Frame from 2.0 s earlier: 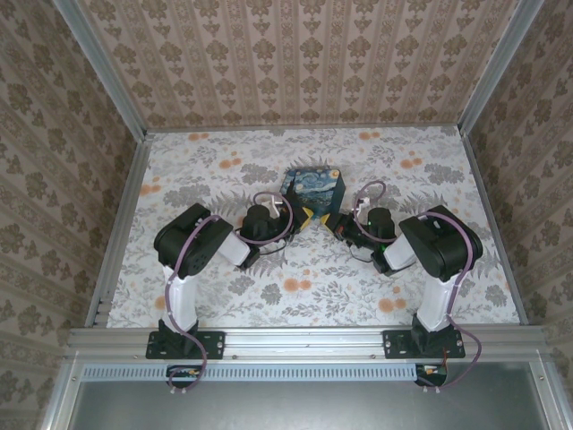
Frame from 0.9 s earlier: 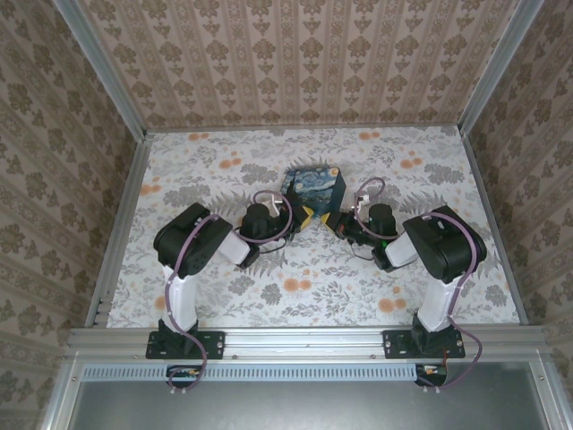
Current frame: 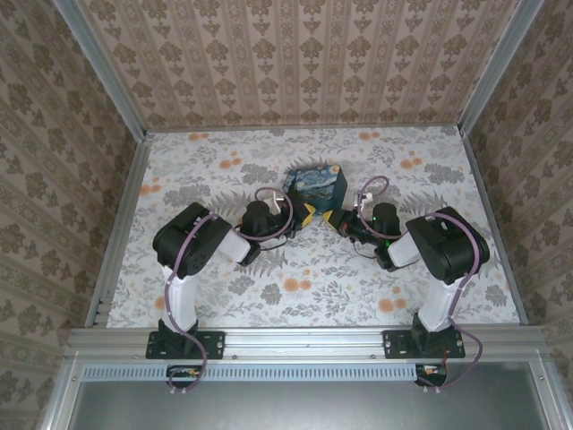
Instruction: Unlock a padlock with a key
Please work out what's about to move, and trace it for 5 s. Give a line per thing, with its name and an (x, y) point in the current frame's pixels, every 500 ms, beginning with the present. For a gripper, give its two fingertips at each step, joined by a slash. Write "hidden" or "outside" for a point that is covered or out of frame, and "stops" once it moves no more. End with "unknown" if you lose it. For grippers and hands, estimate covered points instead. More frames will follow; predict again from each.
robot's right gripper: (323, 213)/(323, 214) (324, 218)/(324, 219) (324, 219)/(325, 220) (329, 227)/(329, 228) (326, 227)/(327, 227) (326, 219)/(326, 220) (326, 220)/(327, 220) (326, 219)/(326, 220) (325, 217)/(326, 218) stops

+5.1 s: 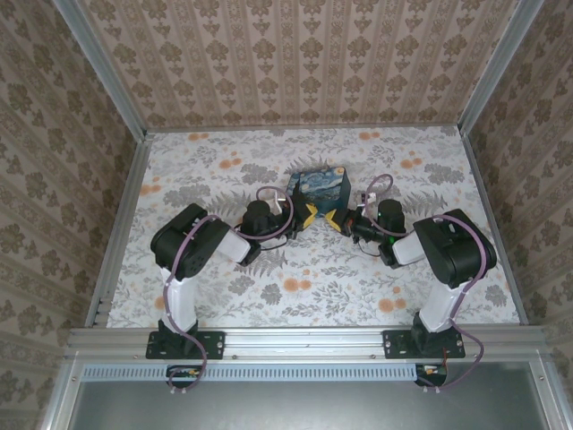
Starry Night tin box: (319, 192) (319, 193) (319, 194) (319, 195) (319, 197) (319, 198) (319, 199) (318, 198) (314, 201) (311, 204) (309, 202)
small blue padlock with key: (320, 215) (320, 216) (320, 217) (320, 219) (319, 221) (317, 223) (317, 223) (316, 223) (315, 227) (314, 230) (313, 231)
robot's left gripper: (319, 210)/(319, 209) (320, 208)/(320, 208) (321, 210)/(321, 209) (317, 215)/(317, 214) (316, 218)/(317, 217) (316, 219)/(317, 218) (317, 220)/(317, 219) (317, 219)/(318, 219) (316, 220)/(317, 219) (311, 229)/(313, 228) (300, 235)/(315, 228)
robot's right gripper: (325, 214)/(326, 214) (322, 211)/(322, 211) (322, 211)/(325, 216) (327, 221)/(337, 229) (324, 233)/(336, 231) (317, 234)/(328, 229) (314, 231)/(325, 225) (318, 227)/(322, 225) (316, 227)/(323, 225) (318, 225)/(332, 226) (314, 219)/(327, 222)

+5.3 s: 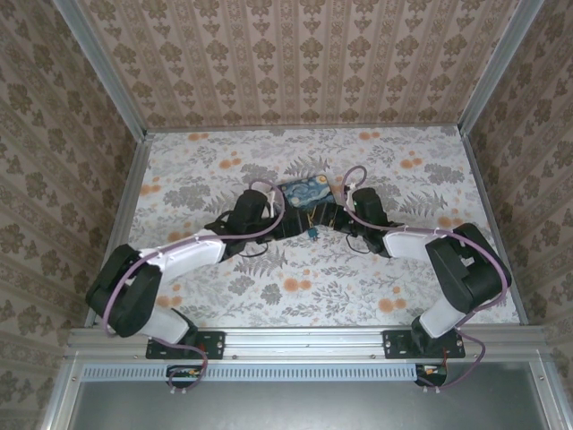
small blue padlock with key: (312, 232) (312, 230) (312, 229) (312, 229) (312, 230) (312, 230) (314, 228) (317, 227) (320, 223) (327, 217) (328, 215)
robot's left gripper: (288, 225)/(310, 218) (248, 199)/(277, 194) (231, 190)/(262, 185) (238, 184)/(269, 180) (241, 187)/(271, 183) (245, 192)/(275, 189) (260, 199)/(291, 202) (265, 200)/(296, 204) (268, 199)/(299, 202) (272, 198)/(302, 201) (275, 198)/(305, 200)
robot's right gripper: (314, 209)/(327, 213) (318, 213)/(331, 217) (315, 228)/(325, 230) (309, 227)/(318, 227) (309, 230)/(314, 230) (311, 229)/(312, 229) (315, 228)/(315, 228) (317, 227)/(317, 228) (321, 222)/(322, 223) (328, 213)/(328, 213) (332, 211)/(332, 211)

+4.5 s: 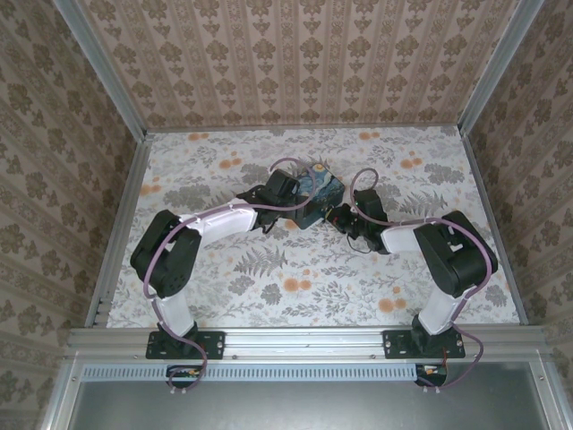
small blue padlock with key: (327, 217) (328, 215) (328, 213) (331, 219) (334, 230) (334, 241) (330, 252) (328, 261) stops
robot's left gripper: (272, 198)/(302, 201) (275, 198)/(305, 200) (276, 197)/(306, 200) (279, 197)/(308, 199) (277, 196)/(307, 198) (260, 195)/(291, 198) (240, 190)/(273, 191) (192, 192)/(227, 186) (153, 201)/(189, 191) (154, 210)/(186, 201) (168, 206)/(199, 202)
robot's right gripper: (328, 213)/(328, 213) (332, 211)/(332, 211) (330, 210)/(330, 210) (344, 193)/(344, 193) (347, 218)/(348, 218) (313, 258)/(314, 258) (325, 252)/(334, 257) (368, 207)/(390, 219) (411, 195)/(440, 209) (405, 195)/(436, 203) (386, 192)/(417, 193)

